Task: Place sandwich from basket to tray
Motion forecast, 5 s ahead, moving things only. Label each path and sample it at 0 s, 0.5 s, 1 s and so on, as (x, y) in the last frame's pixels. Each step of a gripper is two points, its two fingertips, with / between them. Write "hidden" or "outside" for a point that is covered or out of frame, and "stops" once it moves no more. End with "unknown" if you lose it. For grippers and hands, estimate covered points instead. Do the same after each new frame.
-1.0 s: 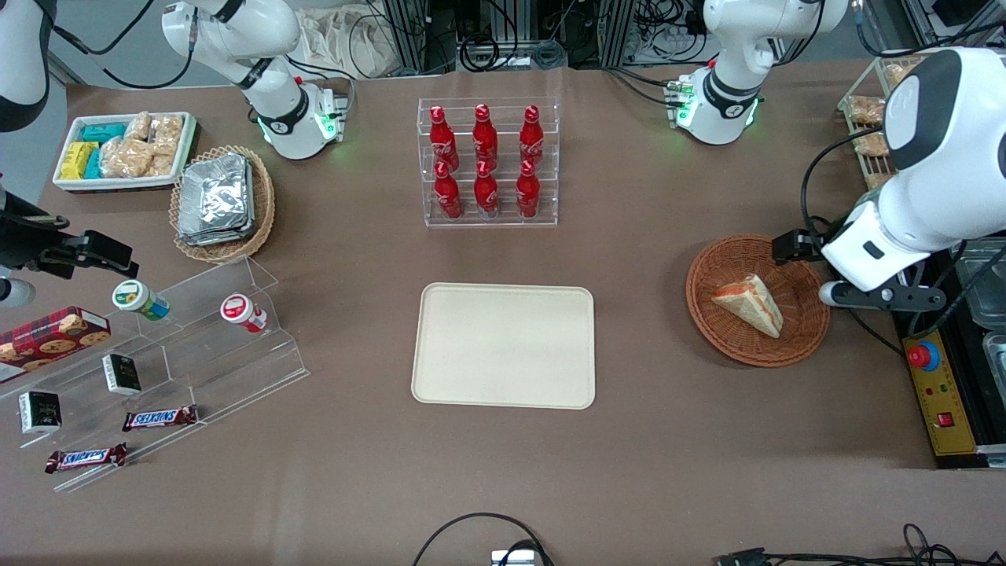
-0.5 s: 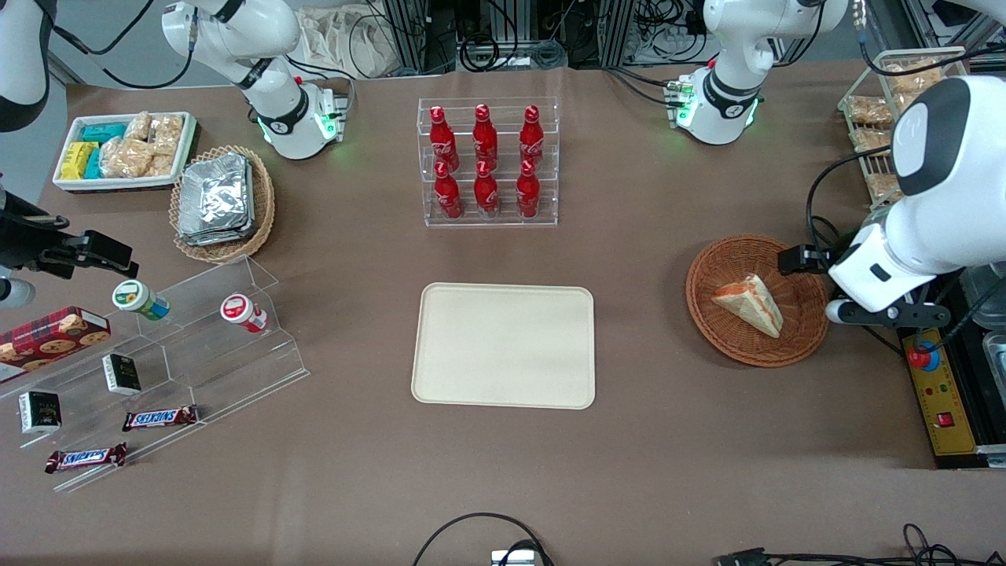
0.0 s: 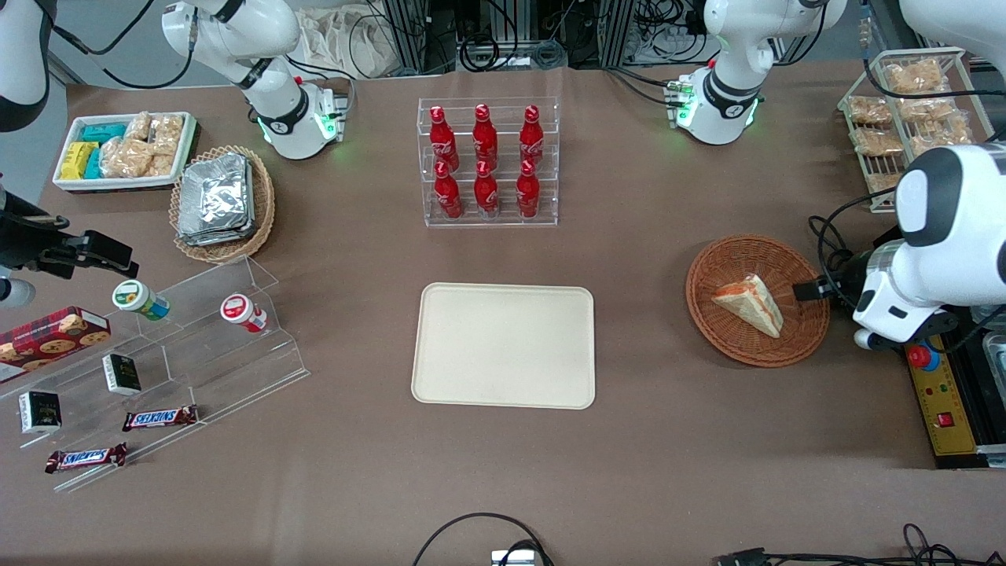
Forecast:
triangular sandwich: (751, 303) (751, 303) (751, 303) (751, 303) (751, 303) (751, 303) (756, 300) (768, 292) (763, 284) (700, 282) (615, 306)
gripper: (798, 289)/(847, 273) (767, 299)/(797, 266) (754, 298)/(779, 263) (744, 295)/(766, 263) (742, 295)/(765, 263) (749, 299)/(772, 265) (744, 306)/(765, 273) (751, 295)/(762, 280) (771, 276)/(779, 271) (698, 272)/(710, 270) (613, 299)/(623, 298)

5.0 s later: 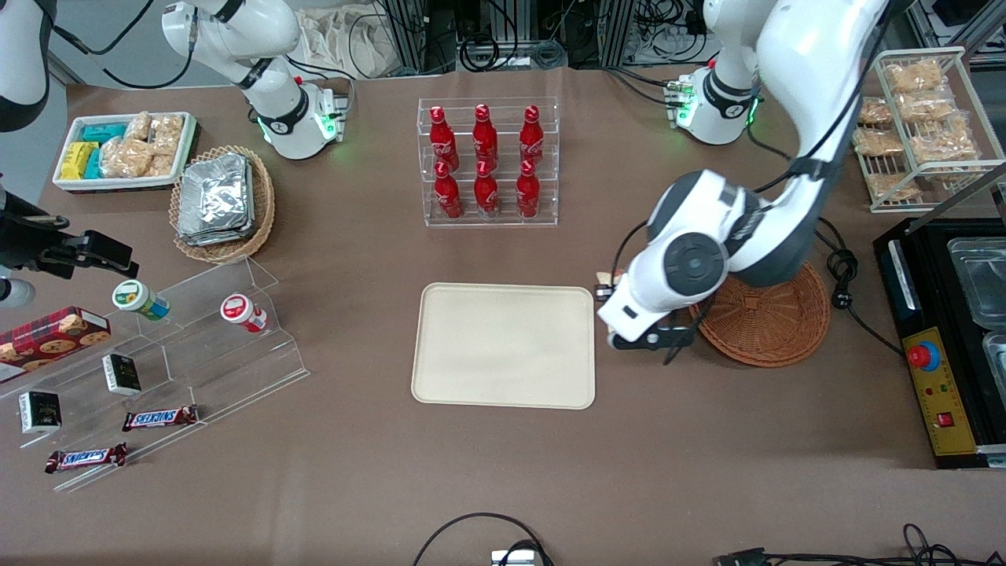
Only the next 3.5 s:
triangular sandwich: (618, 305) (574, 318) hidden hidden hidden (572, 325) stops
gripper: (617, 298)/(627, 298) (573, 308)/(582, 308) (572, 313)/(581, 313) (566, 319)/(584, 321) (576, 314)/(621, 318) (631, 259)/(681, 260) (700, 250)/(756, 249) (760, 258)/(818, 258)

